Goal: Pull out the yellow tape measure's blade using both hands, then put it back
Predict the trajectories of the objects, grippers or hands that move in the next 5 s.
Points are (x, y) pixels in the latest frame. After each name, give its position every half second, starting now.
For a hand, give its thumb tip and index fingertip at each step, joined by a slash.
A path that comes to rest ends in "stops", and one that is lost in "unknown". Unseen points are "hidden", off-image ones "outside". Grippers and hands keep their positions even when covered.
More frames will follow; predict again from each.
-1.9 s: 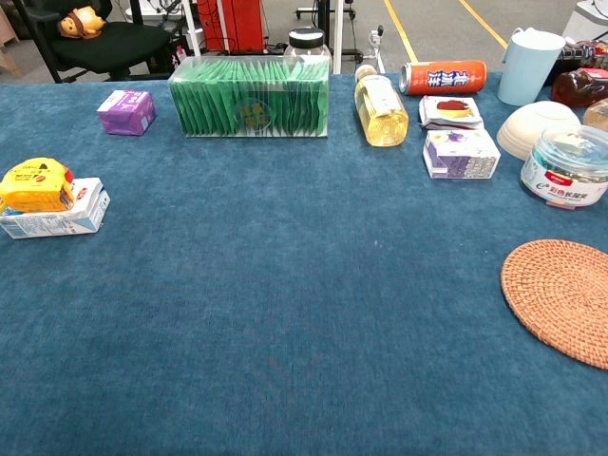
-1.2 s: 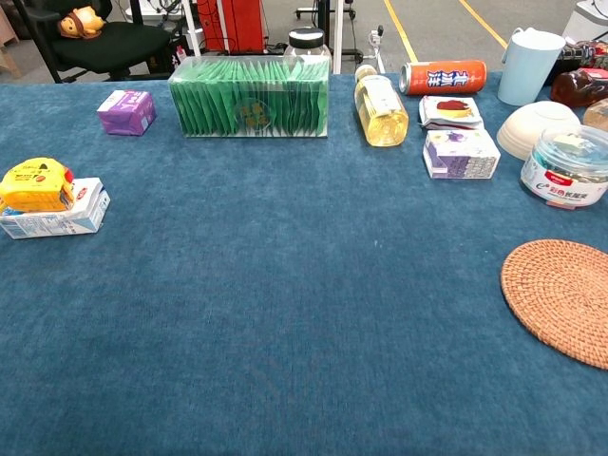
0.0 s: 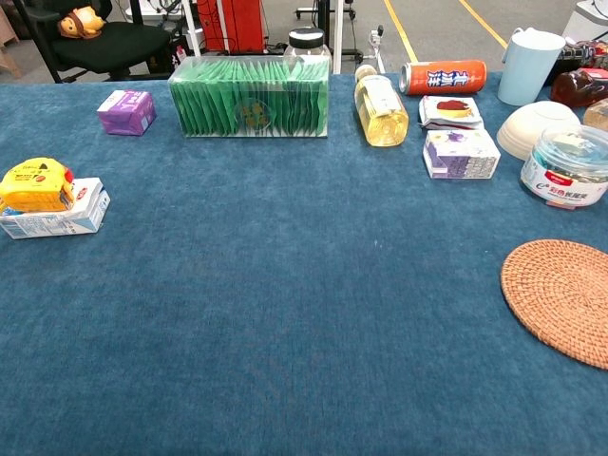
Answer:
yellow tape measure: (37, 186) (37, 186) (37, 186) (37, 186) (46, 181) (60, 165) (93, 145) (151, 126) (200, 111) (247, 100) (296, 99)
left robot hand: outside (0, 180)/(22, 118) (2, 202)/(53, 144) (17, 206)/(66, 154) (38, 202)/(74, 163) (53, 187)/(90, 150) (83, 168)/(125, 128) (139, 150)/(185, 109) (187, 134)/(233, 94) (234, 122)/(278, 82) (285, 120)/(324, 80)
right robot hand: outside outside outside outside outside outside outside outside (508, 127)/(503, 66) (472, 124)/(483, 59) (418, 130)/(446, 60)

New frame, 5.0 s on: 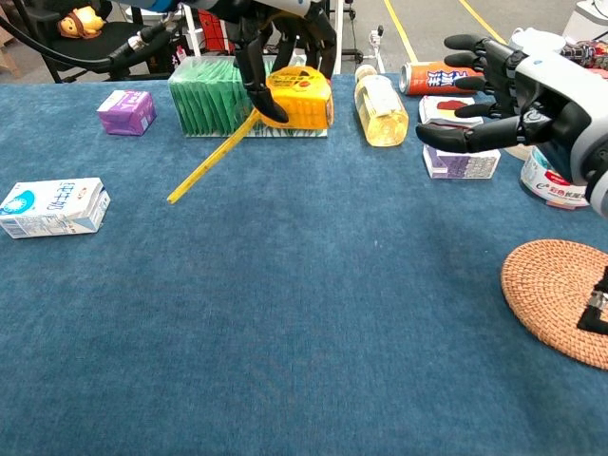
yellow tape measure: (296, 99) (335, 111) (359, 109) (355, 114) (344, 118) (336, 120) (331, 120) (320, 118) (310, 120) (308, 120) (304, 113)
left robot hand: (285, 120)/(324, 80) (329, 132)/(363, 91) (354, 130)/(381, 89) (349, 135)/(377, 94) (337, 139)/(366, 98) (330, 141)/(359, 100) (326, 140)/(354, 100) (314, 137)/(344, 97) (304, 139)/(333, 99) (302, 140)/(332, 100) (298, 133)/(328, 93)
right robot hand: (418, 130)/(446, 60) (397, 126)/(431, 54) (382, 131)/(418, 59) (379, 134)/(416, 66) (376, 131)/(415, 68) (375, 129)/(414, 69) (379, 126)/(418, 68) (408, 110)/(427, 67) (420, 104)/(426, 72) (438, 94)/(410, 97) (447, 91)/(418, 98)

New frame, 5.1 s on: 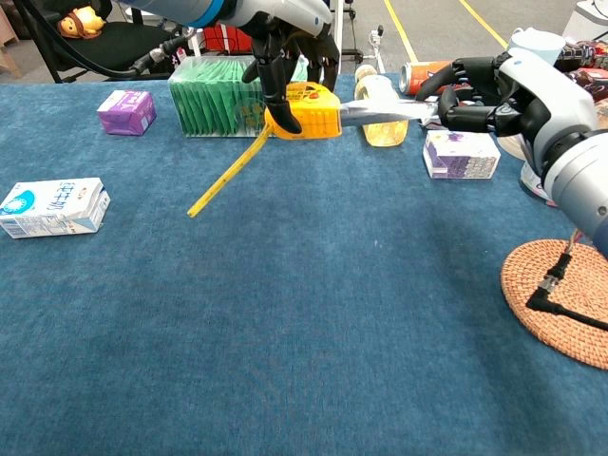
yellow tape measure: (303, 111) (275, 100) (252, 92) (207, 88) (155, 100) (121, 100) (138, 101) (152, 104) (122, 109) (70, 124) (14, 160)
left robot hand: (297, 131)/(328, 92) (269, 120)/(300, 81) (246, 112)/(276, 74) (201, 107)/(234, 71) (149, 119)/(184, 82) (114, 119)/(150, 83) (130, 119)/(167, 83) (143, 123)/(181, 85) (113, 129)/(153, 90) (61, 146)/(101, 105) (11, 183)/(38, 141)
right robot hand: (448, 90)/(419, 98) (471, 83)/(442, 89) (493, 76)/(461, 83) (520, 68)/(486, 75) (544, 63)/(509, 70) (560, 63)/(524, 69) (551, 59)/(516, 67) (525, 68)/(497, 66) (506, 99)/(496, 70) (522, 135)/(515, 87) (571, 152)/(559, 95)

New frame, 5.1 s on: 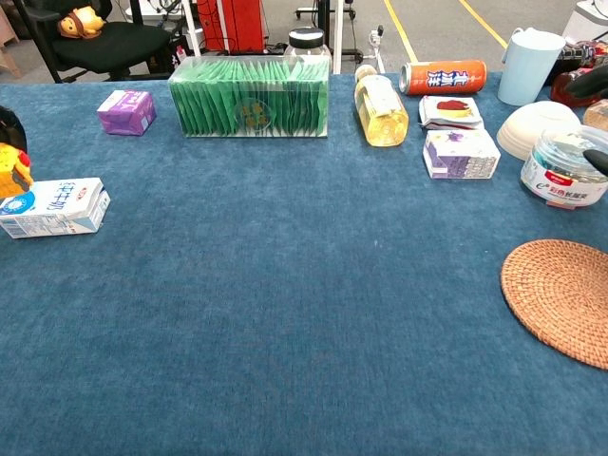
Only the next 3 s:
yellow tape measure: (1, 171) (12, 183) (24, 189) stops
left robot hand: (0, 195)/(22, 153) (5, 203)/(39, 165) (6, 204)/(59, 147) (1, 177)/(52, 117) outside outside outside
right robot hand: (586, 153)/(573, 94) (599, 152)/(585, 95) (606, 154)/(599, 90) outside outside outside outside

